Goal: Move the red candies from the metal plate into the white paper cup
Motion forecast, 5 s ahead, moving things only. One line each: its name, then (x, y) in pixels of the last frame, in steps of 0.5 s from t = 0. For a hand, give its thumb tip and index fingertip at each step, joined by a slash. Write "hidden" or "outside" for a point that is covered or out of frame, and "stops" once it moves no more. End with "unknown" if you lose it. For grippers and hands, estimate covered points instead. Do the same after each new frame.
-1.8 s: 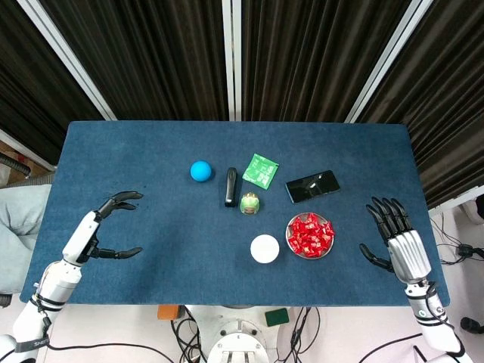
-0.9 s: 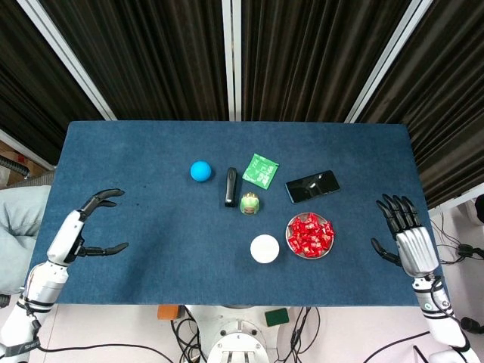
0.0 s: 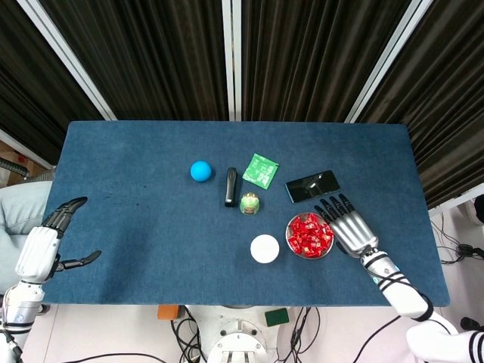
left robot hand: (101, 252)/(88, 199) (98, 253)/(83, 200) (98, 253)/(84, 200) (99, 253)/(85, 201) (100, 253)/(87, 201) (100, 253)/(87, 201) (101, 252)/(88, 200) (100, 252)/(87, 200) (99, 252)/(85, 200) (95, 252)/(81, 200) (93, 252)/(77, 201)
right robot hand: (333, 240)/(315, 206) (315, 241)/(296, 213) (313, 239)/(298, 218) (311, 237)/(300, 222) (310, 235)/(300, 224) (310, 234)/(299, 224) (310, 231)/(300, 222) (308, 230)/(297, 216) (293, 233)/(282, 221) (269, 244)/(259, 235) (266, 248)/(255, 237)

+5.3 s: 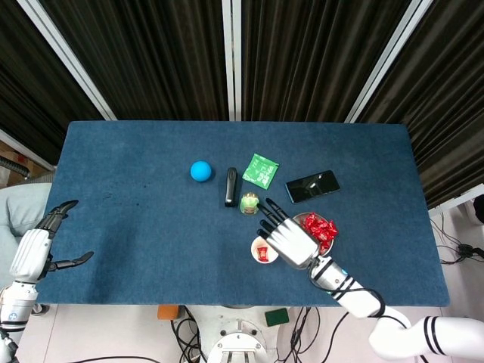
red wrapped candy: (323, 231) hidden (322, 231) (321, 232) (322, 232) (322, 231) hidden (274, 243) (266, 247) stops
right robot hand: (272, 247)/(258, 231) (319, 234)/(304, 210) (328, 239)/(317, 217) (323, 240)/(314, 222) (325, 238)/(316, 222) (323, 237)/(315, 220) (306, 238)/(297, 222) (279, 245)/(267, 229) (278, 247)/(256, 223) (326, 236)/(311, 209) (345, 237)/(334, 211)

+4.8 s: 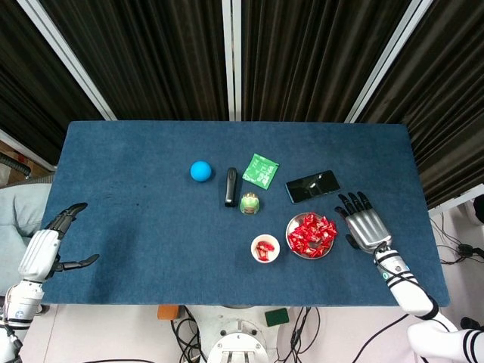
red wrapped candy: (330, 228) (330, 228) (329, 228) (327, 228) (323, 229) (320, 229) (320, 229) (319, 230) stops
right robot hand: (347, 236)/(336, 209) (342, 239)/(332, 215) (337, 239)/(330, 216) (334, 240)/(327, 219) (331, 241)/(323, 220) (331, 239)/(323, 217) (332, 239)/(324, 219) (329, 240)/(318, 223) (329, 237)/(317, 220) (323, 234)/(313, 218) (322, 233)/(313, 218)

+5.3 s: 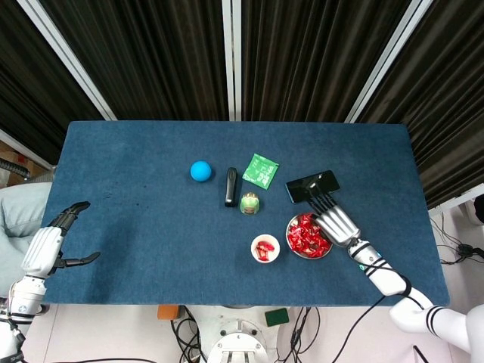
red wrapped candy: (315, 228) (316, 227) (293, 233) (268, 242) (266, 251) stops
right robot hand: (321, 232)/(312, 217) (321, 231)/(313, 216) (299, 237)/(290, 223) (276, 246)/(266, 234) (274, 249)/(253, 231) (312, 242)/(293, 218) (328, 244)/(313, 222) (327, 247)/(313, 227) (324, 247)/(312, 228) (324, 245)/(313, 228) (320, 239)/(311, 224)

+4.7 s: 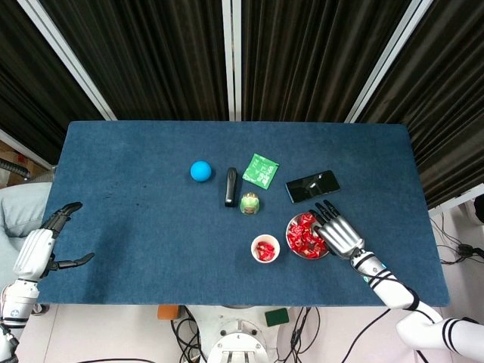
red wrapped candy: (318, 238) (312, 232) (279, 240) (262, 248) stops
right robot hand: (324, 244)/(314, 228) (317, 237)/(309, 222) (285, 244)/(275, 231) (271, 250)/(256, 238) (305, 236)/(290, 219) (315, 232)/(304, 213) (314, 229)/(303, 210) (314, 228)/(304, 210) (316, 227)/(307, 211) (318, 225)/(310, 209) (308, 223)/(299, 209)

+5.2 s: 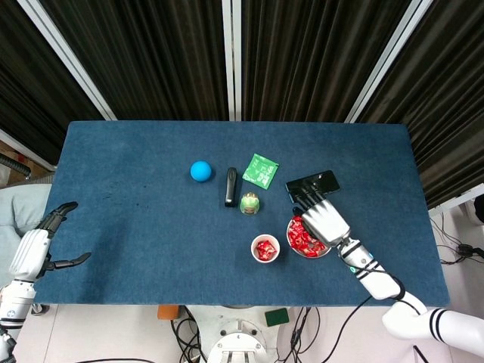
red wrapped candy: (298, 219) (265, 242) (260, 244) stops
red wrapped candy: (297, 240) hidden hidden (297, 240) (297, 240) (297, 240) (297, 240) (297, 240) (296, 238) (283, 239) (261, 245)
right robot hand: (303, 223)/(294, 209) (272, 244)/(262, 232) (271, 248)/(255, 235) (295, 240)/(280, 224) (304, 242)/(288, 224) (305, 246)/(290, 227) (303, 245)/(291, 230) (303, 245)/(292, 231) (301, 242)/(291, 228) (288, 242)/(278, 229) (268, 249)/(259, 238)

